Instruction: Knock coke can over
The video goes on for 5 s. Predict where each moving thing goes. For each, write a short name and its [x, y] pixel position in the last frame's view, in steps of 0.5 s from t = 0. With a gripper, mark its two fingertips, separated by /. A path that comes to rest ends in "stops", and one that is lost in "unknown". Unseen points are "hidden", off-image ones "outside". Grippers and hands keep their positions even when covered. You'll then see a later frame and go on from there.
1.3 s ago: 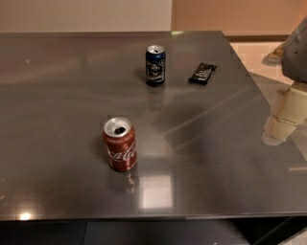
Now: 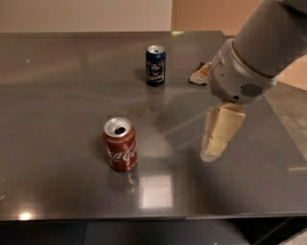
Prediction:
red Coca-Cola can: [120, 145] [120, 145] [120, 145] [120, 144] [120, 143] [123, 139] [132, 127] [142, 115] [153, 111] [164, 110] [164, 110]
robot gripper: [207, 158]/[191, 80] [179, 168]/[162, 92] [151, 179]/[133, 104] [138, 170]/[125, 111] [126, 161]/[117, 118] [121, 151]/[115, 119] [131, 140]/[124, 110] [142, 128]/[133, 101] [153, 123]/[143, 97] [164, 122]/[152, 96] [167, 122]/[153, 93]

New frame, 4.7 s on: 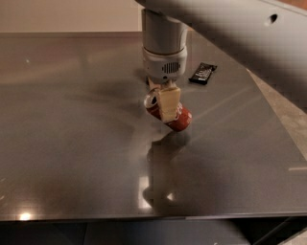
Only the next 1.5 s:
red Coca-Cola can: [168, 110] [163, 110] [157, 111] [154, 111]
robot gripper: [167, 122]/[155, 96] [167, 123]/[152, 92] [167, 124]/[149, 89] [167, 124]/[147, 87]

